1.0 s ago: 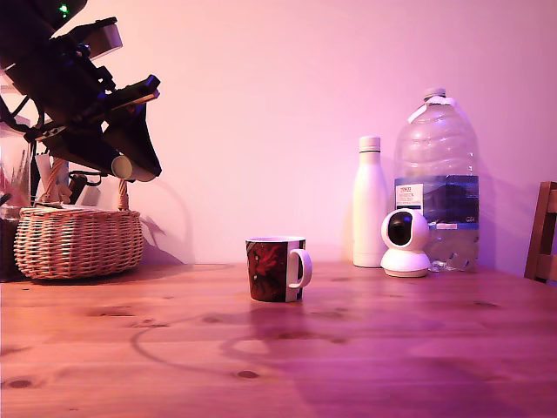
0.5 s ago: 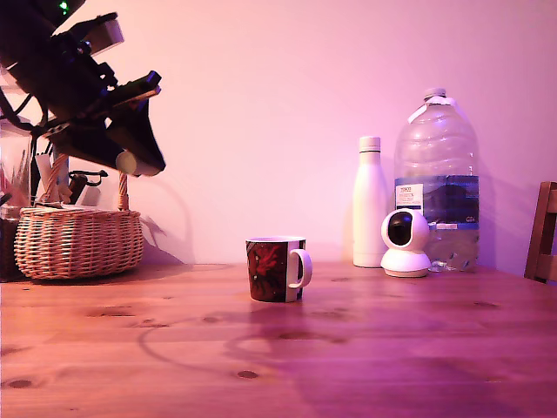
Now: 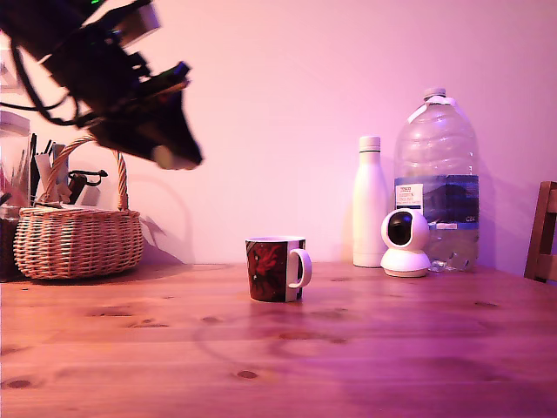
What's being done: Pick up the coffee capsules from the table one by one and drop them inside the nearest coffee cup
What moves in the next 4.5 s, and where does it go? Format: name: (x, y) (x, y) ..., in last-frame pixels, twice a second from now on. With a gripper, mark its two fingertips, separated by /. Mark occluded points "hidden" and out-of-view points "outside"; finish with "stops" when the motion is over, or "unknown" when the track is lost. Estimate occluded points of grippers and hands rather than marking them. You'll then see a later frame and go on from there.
white coffee capsule: (172, 158) (208, 137) (241, 172) (259, 183) (263, 206) (263, 216) hidden hidden hidden hidden
gripper: (183, 164)/(202, 159) (212, 142)/(230, 137) (251, 176)/(268, 172) (268, 192)/(284, 190) (266, 227)/(282, 227) (267, 226)/(283, 226) (265, 217)/(294, 218) (264, 218)/(295, 219) (275, 166)/(281, 166) (261, 98)/(261, 97)

